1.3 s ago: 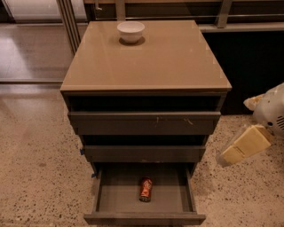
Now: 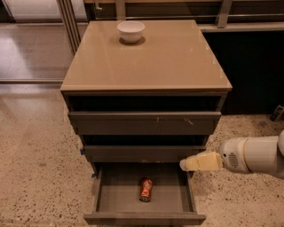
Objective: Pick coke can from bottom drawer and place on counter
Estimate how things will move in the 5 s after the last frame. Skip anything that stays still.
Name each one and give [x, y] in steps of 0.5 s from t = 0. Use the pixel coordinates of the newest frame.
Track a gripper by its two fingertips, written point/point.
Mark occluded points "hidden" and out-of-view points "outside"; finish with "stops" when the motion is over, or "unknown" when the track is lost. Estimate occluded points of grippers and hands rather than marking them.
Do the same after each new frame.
yellow two-finger gripper: [181, 165]/[190, 159] [172, 168]/[183, 162] [171, 168]/[181, 163] [164, 172]/[174, 168] [156, 175]/[165, 172] [151, 177]/[160, 174] [149, 177]/[157, 175] [145, 177]/[153, 176] [143, 177]/[150, 177] [140, 178]/[148, 177] [138, 178]/[146, 178]

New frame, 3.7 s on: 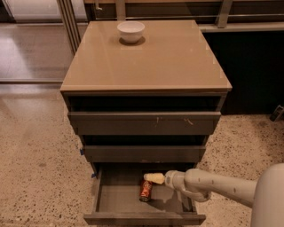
yellow two-finger gripper: [144, 177]/[152, 176] [142, 177]/[150, 177] [140, 178]/[148, 178] [136, 179]/[146, 178] [132, 179]/[146, 179] [129, 181]/[147, 180] [130, 182]/[149, 182] [131, 184]/[150, 183] [133, 185]/[152, 184] [137, 186]/[149, 185] [138, 187]/[147, 185]

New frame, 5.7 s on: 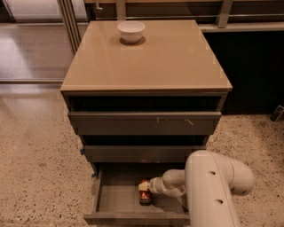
red coke can: [145, 192] [145, 197] [148, 199] [151, 199] [150, 193] [146, 187] [140, 181] [139, 176] [138, 170] [144, 150] [146, 126]
yellow two-finger gripper: [139, 187]/[148, 185] [139, 194]/[148, 190] [141, 197]/[151, 193] [145, 198]/[153, 193] [143, 192]/[153, 186] [137, 188]/[148, 177] [131, 184]/[144, 170] [130, 179]/[144, 164] [128, 173]/[144, 158] [134, 153]/[149, 137] [135, 130]/[152, 112]

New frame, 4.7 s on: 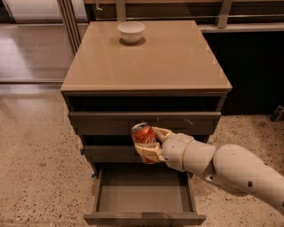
red coke can: [146, 143] [146, 117] [146, 109] [154, 96] [161, 83] [165, 70] [168, 60] [171, 56] [174, 58] [178, 57] [176, 57]
yellow two-finger gripper: [135, 147]/[151, 130] [135, 122]/[152, 103] [134, 114]/[152, 94] [142, 101]/[161, 82] [149, 89]/[168, 70] [154, 76]/[173, 58] [157, 66]/[175, 47] [160, 61]/[179, 43] [163, 63]/[183, 47] [167, 61]/[187, 47] [166, 62]/[186, 47]

